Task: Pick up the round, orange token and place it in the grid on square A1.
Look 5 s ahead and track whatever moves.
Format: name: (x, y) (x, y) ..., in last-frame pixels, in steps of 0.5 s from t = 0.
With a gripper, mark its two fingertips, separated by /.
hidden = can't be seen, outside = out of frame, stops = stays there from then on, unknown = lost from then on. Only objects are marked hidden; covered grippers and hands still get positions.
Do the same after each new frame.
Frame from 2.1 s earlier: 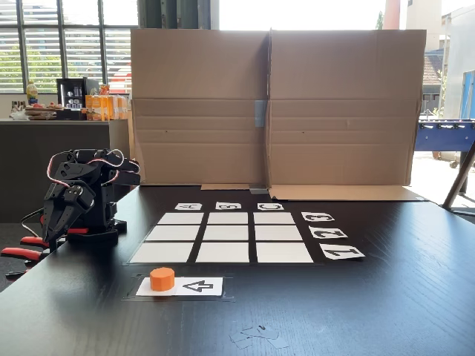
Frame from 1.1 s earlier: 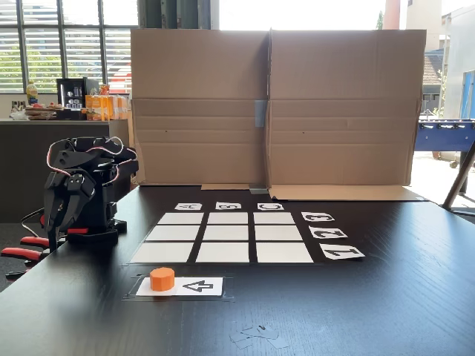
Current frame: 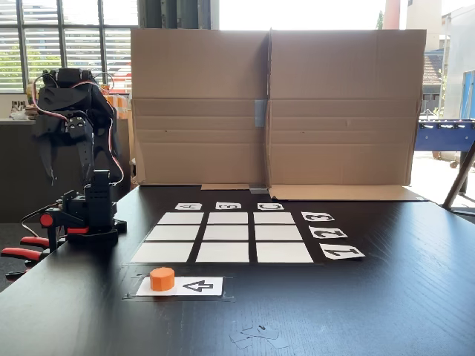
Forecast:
orange token: (162, 279) (162, 279) (162, 279) (162, 279) (162, 279) (161, 279) (161, 279) (160, 280) (162, 279) (164, 274) (164, 261)
black robot gripper: (53, 185)/(87, 185) (101, 212)/(134, 206) (140, 230)/(171, 224) (136, 255)/(173, 247) (134, 268)/(174, 260) (137, 275)/(177, 265) (140, 281)/(181, 270) (144, 286)/(184, 274) (150, 288)/(184, 278) (152, 284)/(178, 277) (152, 270)/(178, 264)

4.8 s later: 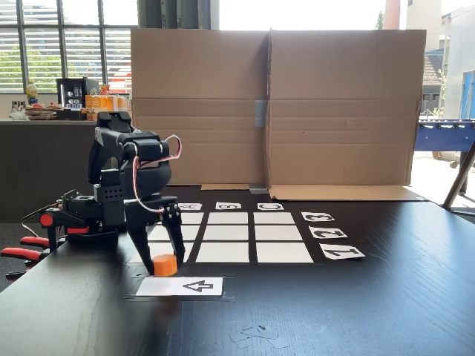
orange token: (165, 266) (163, 254) (162, 242) (160, 230) (162, 237) (163, 243) (162, 244) stops
black robot gripper: (152, 275)/(179, 268) (152, 263)/(176, 256) (152, 250)/(174, 244) (151, 238)/(171, 232) (153, 245)/(173, 239) (155, 250)/(175, 243) (155, 247)/(180, 237) (154, 244)/(185, 232) (127, 234)/(159, 225) (81, 220)/(112, 218) (35, 206)/(65, 210)

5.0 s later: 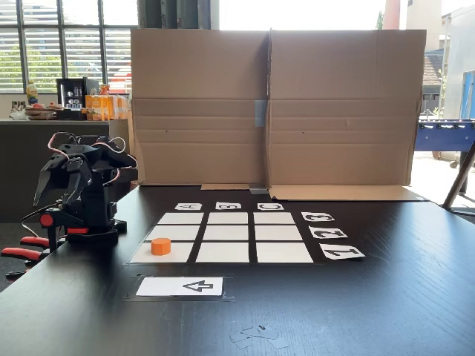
black robot gripper: (35, 206)/(65, 210) (38, 225)/(53, 227) (41, 240)/(45, 241) stops

